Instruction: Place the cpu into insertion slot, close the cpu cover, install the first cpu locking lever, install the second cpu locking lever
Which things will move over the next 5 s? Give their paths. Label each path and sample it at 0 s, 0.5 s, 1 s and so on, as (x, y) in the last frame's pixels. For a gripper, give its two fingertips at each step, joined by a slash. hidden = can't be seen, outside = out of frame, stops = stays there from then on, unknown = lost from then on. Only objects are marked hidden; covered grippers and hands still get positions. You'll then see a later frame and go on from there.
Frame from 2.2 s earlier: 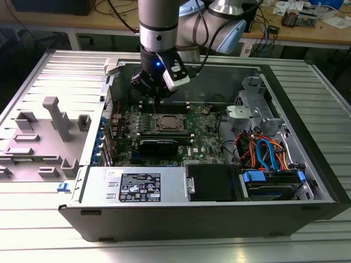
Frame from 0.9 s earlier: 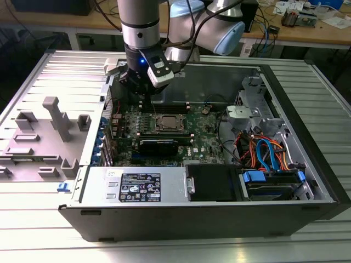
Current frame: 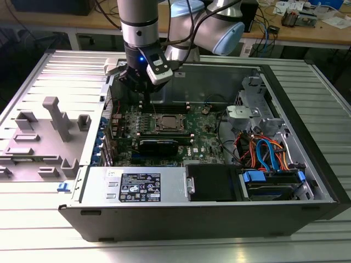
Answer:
metal cpu locking lever: (154, 107) (154, 107) (154, 107) (154, 107) (155, 107) (155, 107) (156, 107) (162, 108) (166, 109) stops
gripper: (147, 102)/(147, 102) (147, 101)/(147, 101) (147, 101)/(147, 101) (147, 101)/(147, 101) (147, 100)/(147, 100) (149, 100)/(148, 100) (153, 100)/(153, 100) (156, 101)/(155, 101) stops

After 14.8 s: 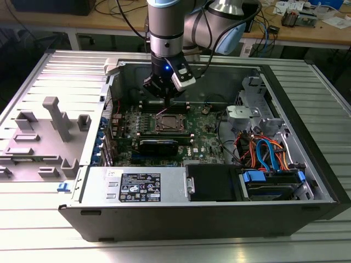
gripper: (167, 106)/(167, 106) (167, 106)/(167, 106) (168, 107)/(168, 107) (169, 107)/(169, 107) (170, 107)/(170, 107) (171, 108)/(171, 108) (172, 109)/(172, 109) stops

